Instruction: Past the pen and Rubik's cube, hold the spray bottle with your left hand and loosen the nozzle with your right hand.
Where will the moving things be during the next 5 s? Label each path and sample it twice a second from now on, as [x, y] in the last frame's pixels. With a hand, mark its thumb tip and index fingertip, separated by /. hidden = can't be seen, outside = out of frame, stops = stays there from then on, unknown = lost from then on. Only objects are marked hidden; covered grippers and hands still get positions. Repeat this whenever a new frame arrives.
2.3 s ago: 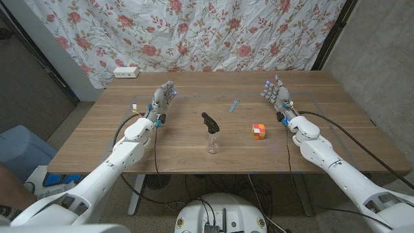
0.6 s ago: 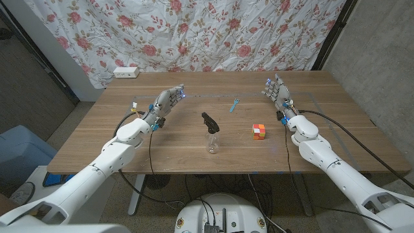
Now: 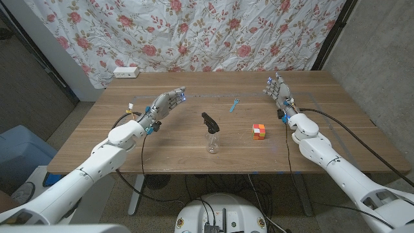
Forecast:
left hand: [185, 87]/[185, 98] [186, 92]/[185, 103] [188, 97]/[186, 107] [191, 103]/[189, 112] [194, 108]/[191, 116] [197, 114]/[193, 121] [199, 122]/[196, 125] [200, 131]/[200, 126] [202, 141]/[205, 128] [206, 146]/[209, 130] [211, 149]/[214, 132]

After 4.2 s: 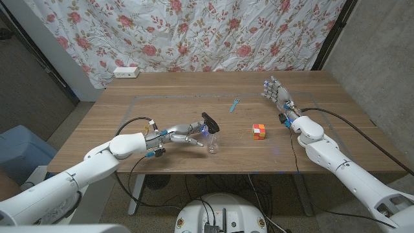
clear spray bottle with black nozzle: [212, 133] [212, 133] [212, 133] [212, 133] [212, 133] [212, 133] [211, 132] [210, 130] [208, 127] [206, 121] [205, 114]
left hand: [202, 145]/[206, 129] [208, 147]/[211, 131] [213, 150]/[215, 133] [214, 149]/[218, 133] [215, 148]/[221, 133] [216, 149]/[222, 135] [217, 149]/[223, 136] [217, 147]/[221, 136] [215, 144]/[219, 135] [215, 138]/[218, 128] [214, 132]/[216, 122]

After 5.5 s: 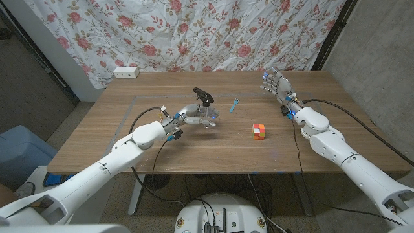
clear spray bottle with black nozzle: [205, 107] [208, 101] [211, 97] [214, 96] [217, 95] [219, 95] [221, 95] [222, 95] stops
left hand: [215, 125]/[217, 116] [217, 118]/[219, 109] [220, 114]/[222, 105] [223, 112]/[224, 104] [226, 111]/[227, 102] [229, 111]/[228, 102] [230, 111]/[229, 102] [230, 111]/[230, 102] stops
right hand: [273, 68]/[265, 74] [270, 64]/[262, 70] [265, 60]/[257, 65] [258, 60]/[254, 63] [252, 60]/[250, 62] [244, 68]/[245, 65] [239, 73]/[241, 67] [234, 77]/[237, 68] [230, 81]/[233, 70] [229, 85]/[230, 72] [228, 88]/[227, 74]

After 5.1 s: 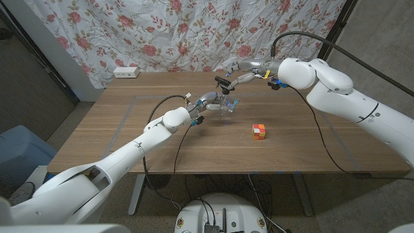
clear spray bottle with black nozzle: [224, 96] [225, 96] [227, 97] [228, 97] [229, 98] [230, 99] [230, 99] [230, 99] [230, 100] stops
left hand: [232, 111]/[232, 104] [233, 111]/[233, 104] [234, 113]/[234, 105] [235, 113]/[235, 106] [236, 114]/[235, 107] stops
right hand: [228, 89]/[227, 74] [228, 90]/[226, 77] [228, 91]/[225, 78] [229, 90]/[225, 79] [231, 90]/[226, 80] [232, 90]/[226, 81] [232, 89]/[225, 81] [233, 89]/[225, 82] [233, 88]/[226, 84] [235, 85]/[228, 85] [235, 85]/[229, 86]

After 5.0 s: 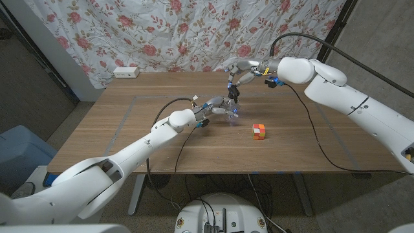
right hand: [235, 85]/[229, 86] [235, 84]/[228, 84] [237, 82]/[229, 78] [234, 81]/[232, 77] [232, 81]/[234, 79] [230, 83]/[235, 80] [228, 87]/[234, 82] [228, 91]/[233, 82] [229, 93]/[232, 83] stops

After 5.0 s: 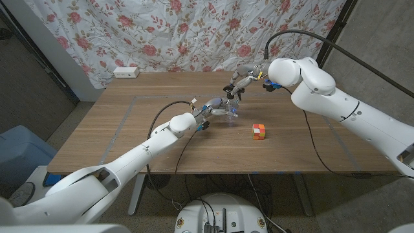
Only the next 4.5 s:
right hand: [232, 95]/[231, 85] [234, 94]/[230, 86] [236, 91]/[230, 87] [238, 90]/[230, 89] [239, 89]/[231, 90] [239, 88]/[231, 88] [239, 86]/[231, 85] [238, 84]/[233, 82] [235, 81]/[235, 78] [234, 79]/[237, 76]

